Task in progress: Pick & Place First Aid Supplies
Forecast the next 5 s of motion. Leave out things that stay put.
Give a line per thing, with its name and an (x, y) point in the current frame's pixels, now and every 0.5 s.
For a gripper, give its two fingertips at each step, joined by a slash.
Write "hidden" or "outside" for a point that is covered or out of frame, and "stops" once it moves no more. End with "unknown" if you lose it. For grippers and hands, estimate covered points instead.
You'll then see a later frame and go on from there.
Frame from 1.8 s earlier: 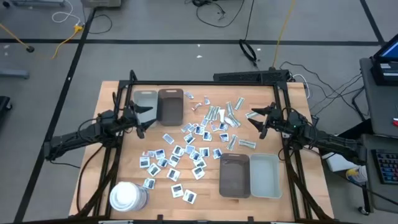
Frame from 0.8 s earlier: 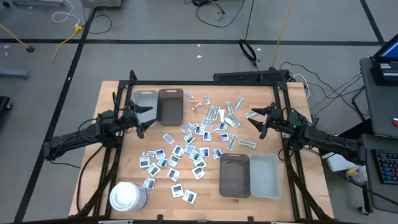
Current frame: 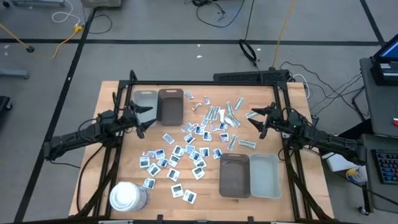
robot's right gripper: (249, 118)/(253, 110) (251, 112)/(256, 105) (253, 111)/(259, 103) (259, 124)/(263, 115) (263, 129)/(267, 120) (260, 129)/(263, 120) (259, 119)/(264, 111) (258, 104)/(266, 100) (256, 98)/(266, 97) (253, 103)/(262, 103) (252, 109)/(261, 110)

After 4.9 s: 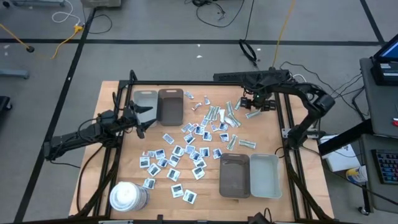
green wrapped bandage strip: (252, 114) (251, 114) (255, 112) (257, 113) (258, 114) (260, 137) (268, 162) hidden hidden (259, 177) (259, 177)
robot's right gripper: (252, 108)/(261, 108) (254, 110)/(259, 111) (255, 107)/(255, 107) (258, 108)/(258, 109) (258, 111)/(259, 111) (260, 134)/(260, 134) (269, 155)/(269, 155) (265, 167)/(265, 167) (261, 170)/(264, 169) (257, 170)/(264, 167) (257, 170)/(259, 164)

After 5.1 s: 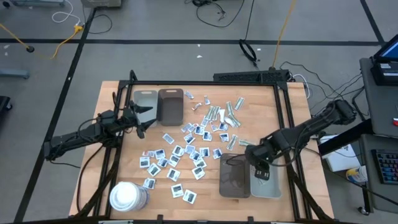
robot's right gripper: (257, 169)/(258, 163) (249, 155)/(250, 149) (243, 133)/(246, 127) (239, 120)/(243, 116) (236, 118)/(240, 114) (235, 121)/(240, 117) (235, 121)/(238, 118) (238, 123)/(238, 123) (241, 118)/(241, 118) (245, 116)/(245, 116) (247, 132)/(247, 132)

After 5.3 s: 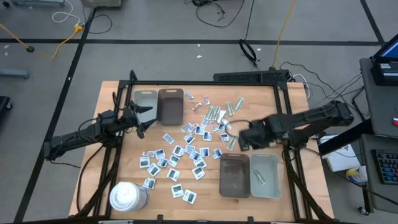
robot's right gripper: (255, 145)/(255, 145) (268, 167)/(268, 167) (263, 174)/(263, 174) (261, 177)/(261, 177) (258, 178)/(263, 177) (259, 175)/(265, 170) (256, 171)/(255, 164) (255, 160)/(253, 153) (250, 143)/(249, 136) (246, 141)/(246, 135) (243, 142)/(243, 137)

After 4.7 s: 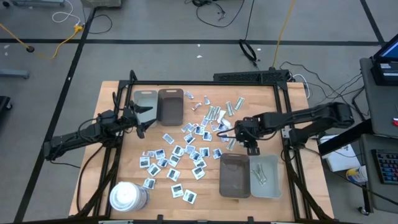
robot's right gripper: (244, 143)/(243, 137) (244, 142)/(244, 136) (244, 143)/(244, 139) (245, 140)/(245, 140) (245, 133)/(245, 133) (252, 132)/(252, 132) (260, 153)/(260, 153) (269, 166)/(269, 166) (264, 167)/(264, 167) (260, 174)/(260, 174) (258, 175)/(262, 173)

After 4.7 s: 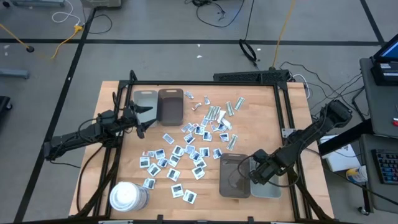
robot's right gripper: (260, 174)/(260, 174) (258, 176)/(263, 172) (263, 177)/(264, 170) (259, 172)/(256, 164) (259, 170)/(253, 164) (245, 150)/(240, 144) (237, 132)/(233, 126) (234, 138)/(230, 133) (233, 140)/(229, 136) (231, 138)/(231, 138) (232, 133)/(232, 133)

